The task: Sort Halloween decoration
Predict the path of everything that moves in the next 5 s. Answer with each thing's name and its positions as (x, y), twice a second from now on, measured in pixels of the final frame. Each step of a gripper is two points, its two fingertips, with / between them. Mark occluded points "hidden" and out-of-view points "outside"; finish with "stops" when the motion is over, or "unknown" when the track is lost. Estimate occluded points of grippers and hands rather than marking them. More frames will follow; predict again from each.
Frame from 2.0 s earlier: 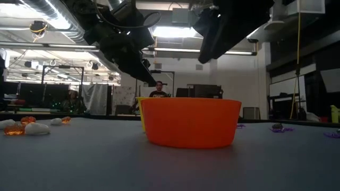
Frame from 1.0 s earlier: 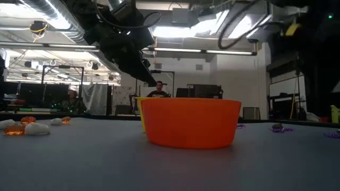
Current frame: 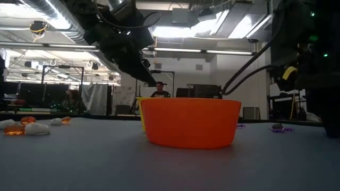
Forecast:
purple toy spider: (334, 135) hidden hidden hidden hidden hidden (335, 131) (309, 107) (250, 53) (217, 46) hidden
robot's right gripper: (335, 139)/outside (336, 140)/(339, 139) (337, 140)/(339, 139) (337, 140)/(339, 140) (337, 141)/(338, 141) (337, 141)/(337, 141) (335, 140)/(335, 140) (298, 113)/(298, 113) (226, 46)/(226, 46) (198, 34)/(198, 34) (197, 37)/(197, 38)

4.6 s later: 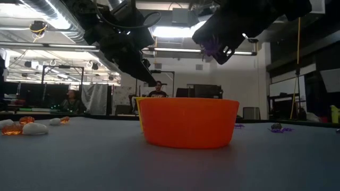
white ghost figurine: (37, 129) (37, 129) (37, 129) (37, 129) (37, 129) (37, 129) (37, 129) (37, 129) (40, 129) (44, 129) (45, 129)
robot's left gripper: (157, 84)/(154, 82) (151, 80)/(148, 78) (110, 89)/(106, 84) (64, 76)/(54, 65) (49, 90)/(33, 77) (43, 115)/(24, 109) (41, 132)/(22, 131) (41, 137)/(24, 138) (40, 137)/(27, 139) stops
robot's right gripper: (197, 37)/(197, 37) (199, 37)/(197, 41) (202, 40)/(197, 49) (205, 38)/(199, 47) (223, 43)/(214, 52) (232, 47)/(222, 55) (236, 46)/(225, 55) stops

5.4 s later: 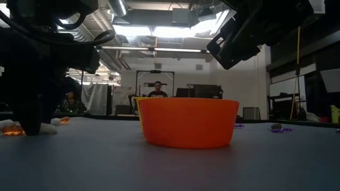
white ghost figurine: (45, 129) (45, 129) (45, 129) (46, 129) (67, 128) (66, 129) (67, 129) (67, 129) (69, 129) (74, 128) (75, 128)
robot's left gripper: (38, 138)/(29, 139) (38, 138)/(29, 139) (37, 138)/(30, 139) (39, 138)/(32, 138) (60, 126)/(55, 125) (69, 121)/(64, 120) (80, 120)/(71, 116) (77, 132)/(65, 133) (76, 134)/(67, 134) (74, 134)/(71, 134) (74, 134)/(71, 134)
robot's right gripper: (235, 46)/(225, 55) (235, 46)/(225, 55) (235, 46)/(225, 55) (235, 46)/(225, 55) (238, 32)/(228, 41) (251, 36)/(241, 44) (251, 41)/(241, 48) stops

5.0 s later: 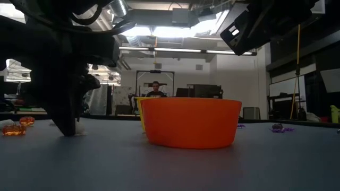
white ghost figurine: (75, 128) (95, 121) (116, 110) (129, 89) (151, 72) hidden hidden hidden hidden hidden hidden
robot's left gripper: (74, 134)/(71, 134) (93, 127)/(92, 126) (115, 114)/(113, 114) (128, 92)/(127, 92) (150, 74)/(150, 74) (165, 81)/(165, 81) (163, 84)/(164, 85) stops
robot's right gripper: (251, 41)/(240, 48) (250, 41)/(240, 48) (250, 41)/(240, 47) (250, 41)/(240, 48) (250, 42)/(240, 49) (243, 47)/(234, 53) (243, 50)/(234, 56) (254, 66)/(248, 70) (269, 88)/(265, 88) (275, 109)/(270, 109) (287, 116)/(280, 115)

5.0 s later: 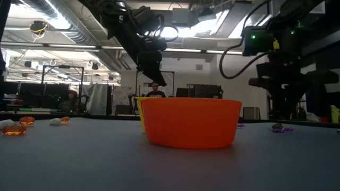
purple toy spider: (286, 129) (286, 129) (286, 129) (284, 129) (284, 129) (283, 129) (283, 129) (281, 128) (271, 123) (260, 113) (239, 93)
robot's right gripper: (287, 116)/(280, 115) (289, 124)/(282, 124) (290, 126)/(282, 126) (286, 126)/(279, 125) (284, 126)/(277, 125) (289, 132)/(282, 132) (289, 134)/(284, 133) (286, 134)/(286, 133) (272, 123)/(272, 123) (262, 116)/(262, 116) (234, 93)/(234, 93)

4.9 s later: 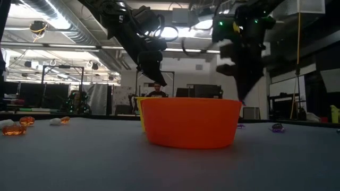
purple toy spider: (242, 101) (228, 62) (220, 31) hidden hidden hidden hidden hidden hidden hidden hidden
robot's right gripper: (242, 100)/(242, 100) (218, 63)/(218, 63) (224, 11)/(224, 12) (204, 18)/(204, 18) (201, 21)/(200, 21) (200, 30)/(192, 32) (241, 80)/(231, 79) (273, 116)/(264, 115) (282, 128)/(273, 127) (282, 132)/(273, 130) (282, 132)/(273, 130)

